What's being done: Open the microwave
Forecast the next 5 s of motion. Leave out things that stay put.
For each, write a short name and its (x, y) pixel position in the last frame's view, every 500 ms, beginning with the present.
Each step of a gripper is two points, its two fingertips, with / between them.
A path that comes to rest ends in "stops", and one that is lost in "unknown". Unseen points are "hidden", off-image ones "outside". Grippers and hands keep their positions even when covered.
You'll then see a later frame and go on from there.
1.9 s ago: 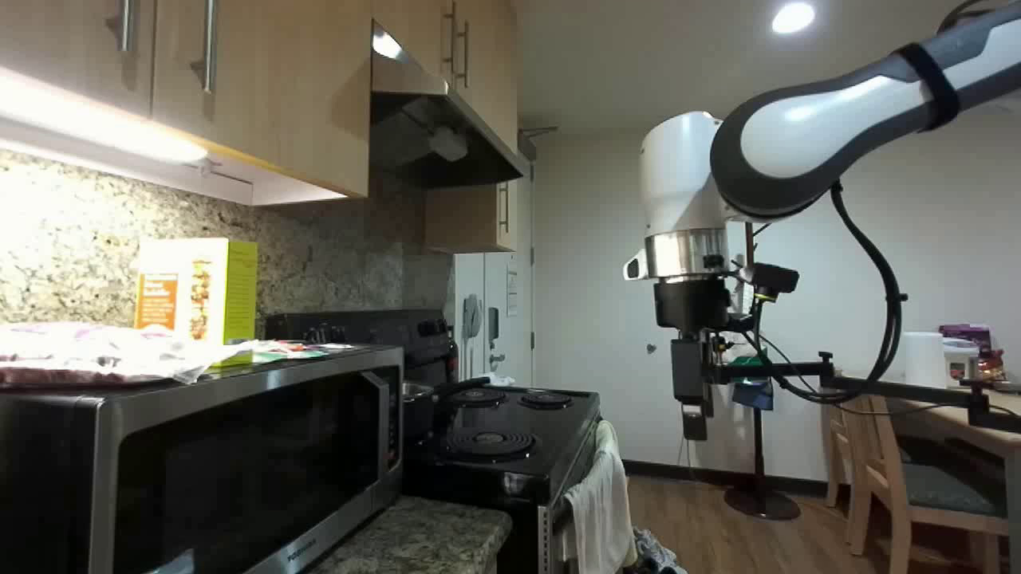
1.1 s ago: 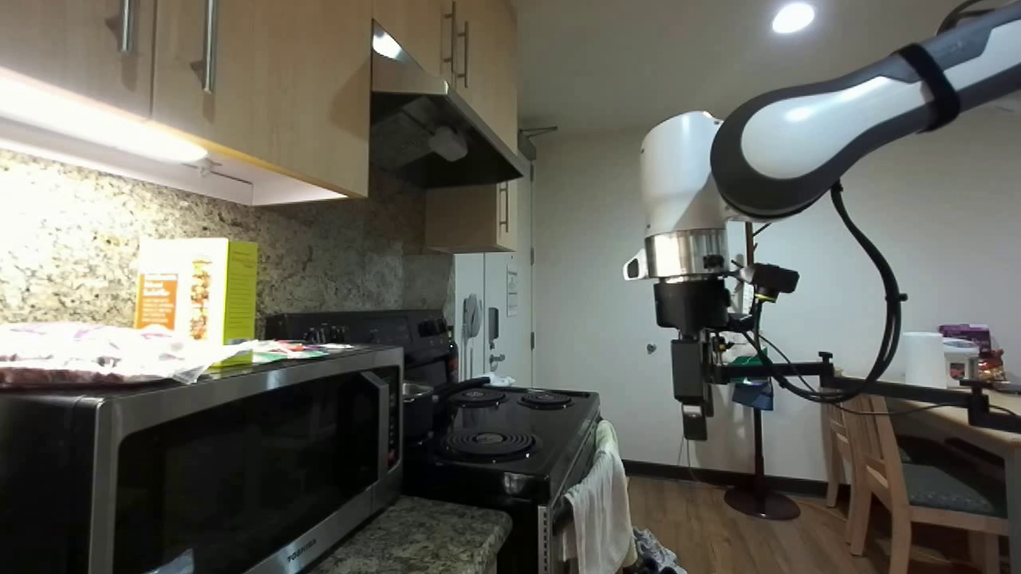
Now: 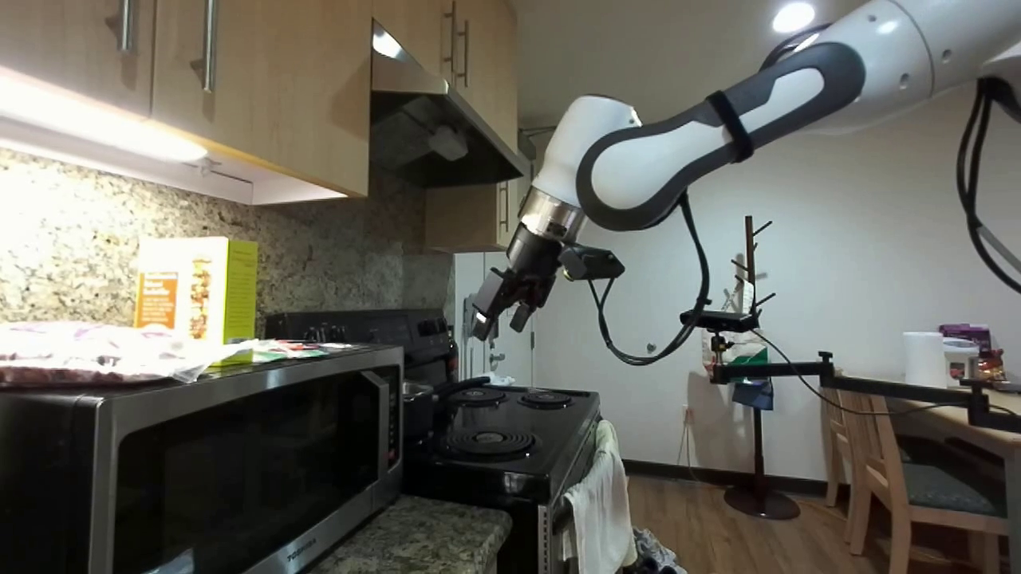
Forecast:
gripper: (514, 330)/(480, 338) (504, 332)/(469, 339) (470, 364)/(432, 364) (432, 455)/(390, 461) (428, 454)/(386, 459) (418, 434)/(375, 436) (392, 418)/(346, 416) (385, 447)/(360, 449) (375, 451)/(373, 451) (307, 474)/(303, 476) (323, 482)/(306, 487)

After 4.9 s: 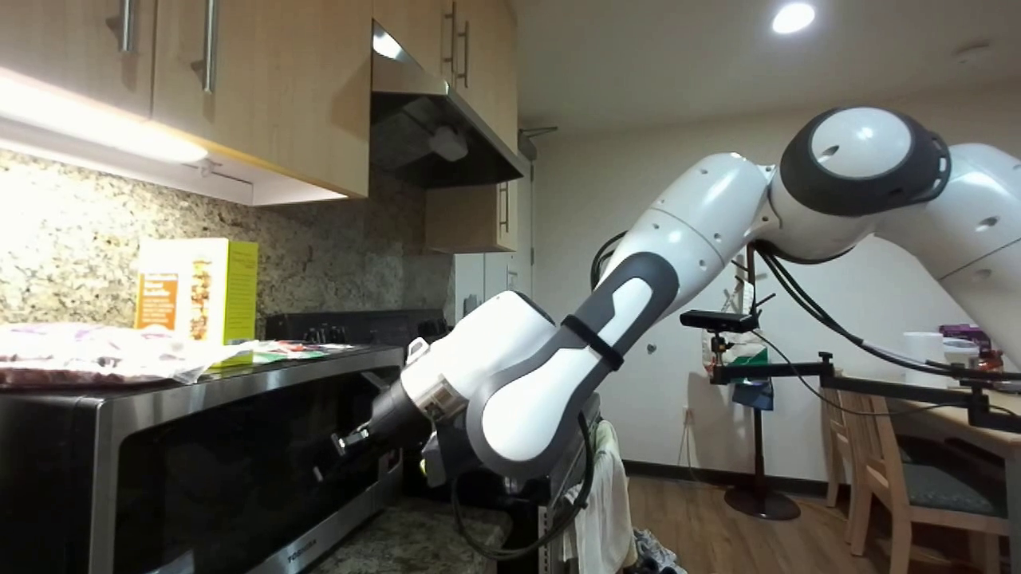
gripper: (324, 482)/(307, 486) (353, 468)/(322, 478) (390, 467)/(351, 485) (395, 450)/(358, 469) (394, 413)/(362, 431) (383, 419)/(356, 435) (375, 429)/(362, 437) (361, 438)/(359, 440) (361, 436)/(359, 437) (362, 435)/(360, 436) (376, 424)/(374, 426)

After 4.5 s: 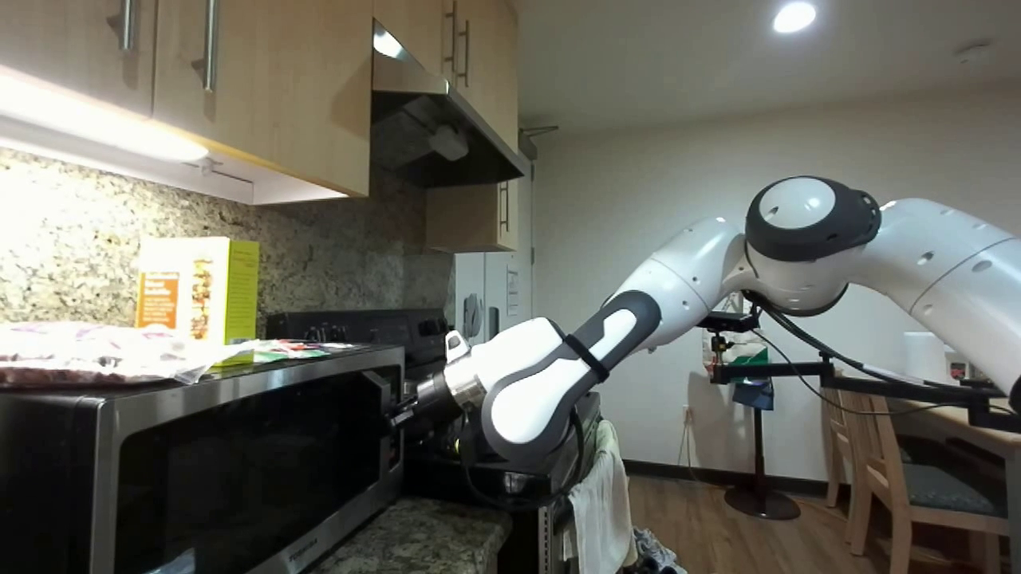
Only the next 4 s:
gripper: (362, 435)/(360, 436) (375, 426)/(373, 427) (391, 414)/(379, 422) (425, 393)/(396, 402) (440, 419)/(406, 433) (444, 421)/(410, 435) (525, 419)/(495, 438) (573, 413)/(549, 433) (574, 416)/(550, 437)

